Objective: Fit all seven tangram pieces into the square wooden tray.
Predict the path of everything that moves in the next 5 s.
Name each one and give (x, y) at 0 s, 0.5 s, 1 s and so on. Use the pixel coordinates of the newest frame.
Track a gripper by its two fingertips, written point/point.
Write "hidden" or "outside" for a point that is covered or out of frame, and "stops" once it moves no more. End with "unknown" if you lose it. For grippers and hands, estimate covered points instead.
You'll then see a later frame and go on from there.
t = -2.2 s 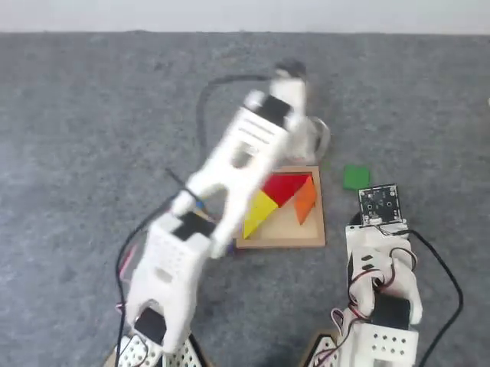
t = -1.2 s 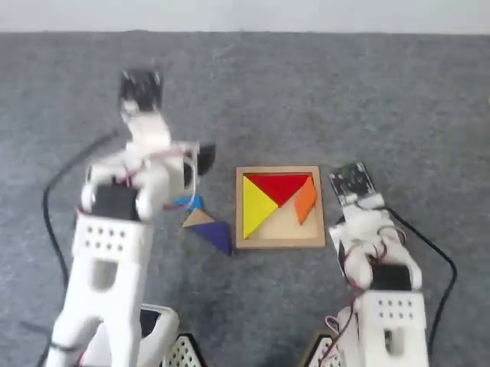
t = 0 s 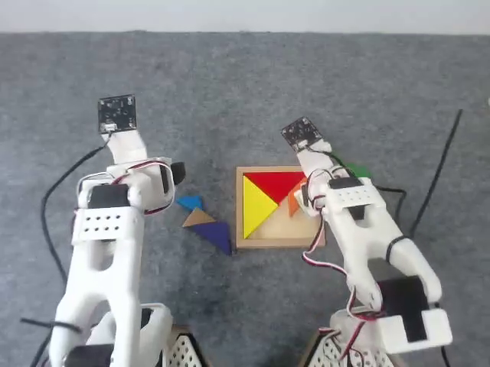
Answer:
large yellow triangle: (256, 206) (256, 206) (256, 206) (256, 206) (256, 206) (256, 206) (256, 206) (256, 206) (256, 206) (255, 205) (268, 207)
orange parallelogram: (300, 194) (300, 194) (301, 201) (302, 209) hidden (300, 216) (300, 216) (301, 216) (292, 216) (278, 219) (299, 219)
right gripper: (312, 191)/(299, 199) (345, 187)/(331, 192) (328, 194)/(315, 201) (312, 201)/(300, 209) (308, 209)/(296, 217) (313, 206)/(298, 206) (301, 211)/(286, 209) (297, 205)/(282, 202) (292, 203)/(277, 201) (289, 200)/(273, 198) (317, 197)/(301, 195)

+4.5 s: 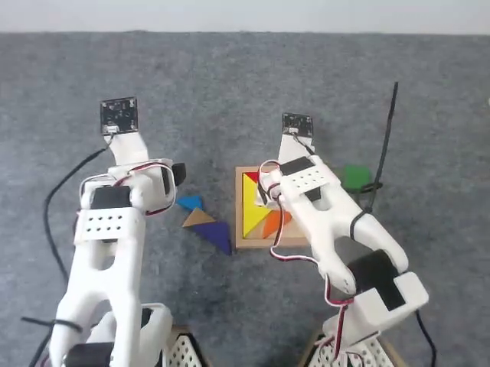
square wooden tray: (279, 206) (290, 206) (299, 206) stops
large red triangle: (276, 183) (285, 181) (291, 181) stops
large yellow triangle: (255, 205) (268, 207) (278, 208) stops
orange parallelogram: (278, 219) (299, 219) (310, 219) (312, 219) (311, 214) (311, 210) (311, 210) stops
right gripper: (289, 200)/(273, 198) (317, 197)/(301, 195) (325, 198)/(309, 196) (323, 204)/(307, 200) (320, 211)/(305, 199) (324, 207)/(308, 194) (324, 203)/(308, 190) (322, 203)/(306, 189) (323, 201)/(306, 191) (324, 202)/(306, 193) (322, 207)/(305, 195)

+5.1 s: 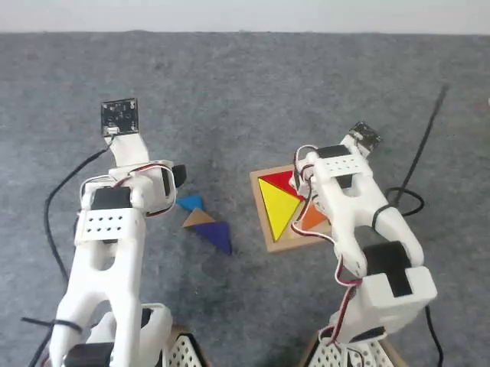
orange parallelogram: (315, 212) (315, 205) (316, 198) (317, 196) (318, 193) (318, 193) (318, 193) (318, 193) (320, 193) stops
right gripper: (322, 208)/(305, 196) (334, 199)/(315, 190) (346, 190)/(326, 184) (332, 191)/(312, 185) (328, 193)/(308, 187) (328, 193)/(307, 186) (327, 189)/(307, 182) (330, 191)/(309, 184) (331, 193)/(310, 185) stops

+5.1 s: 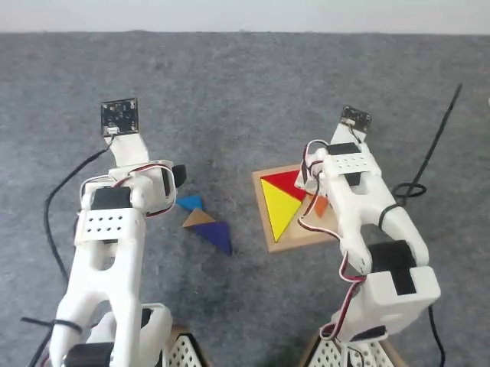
orange parallelogram: (322, 195) (325, 196) (332, 191) (424, 203) hidden hidden hidden hidden hidden hidden hidden
right gripper: (330, 196)/(311, 187) (333, 198)/(315, 190) (341, 194)/(323, 187) (433, 206)/(416, 201) (464, 226)/(447, 226) (456, 231)/(439, 231) (447, 231)/(428, 233) (437, 227)/(417, 231) (432, 226)/(412, 231) (431, 228)/(413, 232) (399, 216)/(382, 219)

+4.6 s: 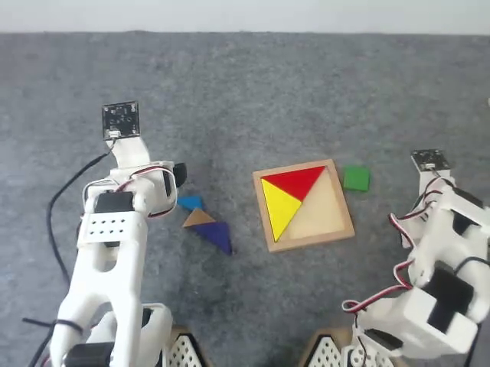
left gripper: (153, 184)/(185, 173) (153, 184)/(185, 173) (153, 184)/(185, 173) (153, 184)/(185, 173) (153, 184)/(185, 173) (153, 184)/(185, 173) (156, 186)/(188, 178) (170, 192)/(204, 203) (183, 197)/(201, 221) (188, 202)/(201, 223) (193, 203)/(203, 220)
right gripper: (430, 229)/(413, 232) (391, 213)/(374, 216) (353, 197)/(335, 199) (329, 188)/(312, 189) (330, 187)/(313, 190) (331, 187)/(313, 192) (335, 191)/(317, 197) (351, 203)/(332, 208) (361, 219)/(341, 225) stops

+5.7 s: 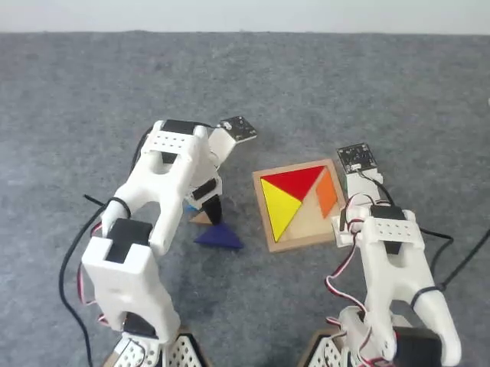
large yellow triangle: (279, 207) (279, 207) (279, 207) (279, 207) (279, 207) (279, 207) (279, 207) hidden (279, 207) hidden (271, 197)
small tan triangle: (203, 218) (202, 221) (199, 220) (193, 218) (190, 217) hidden hidden hidden hidden hidden hidden
dark blue triangle: (220, 237) (221, 239) (223, 240) (226, 242) (228, 242) (228, 242) (228, 242) hidden (228, 242) stops
small light blue triangle: (191, 205) (192, 208) hidden hidden hidden hidden hidden (201, 194) stops
left gripper: (202, 201)/(217, 224) (207, 208)/(219, 233) (203, 210)/(215, 232) (195, 209)/(205, 225) (208, 204)/(218, 214) (253, 191)/(265, 199) (281, 193)/(293, 201) (302, 209)/(314, 216) (298, 199)/(309, 206) (305, 213)/(315, 225) (301, 203)/(311, 216)
right gripper: (361, 219)/(341, 224) (361, 219)/(341, 224) (361, 219)/(341, 224) (361, 219)/(341, 224) (368, 219)/(348, 223) (385, 220)/(365, 220) (395, 223)/(375, 222) (400, 224)/(380, 222) stops

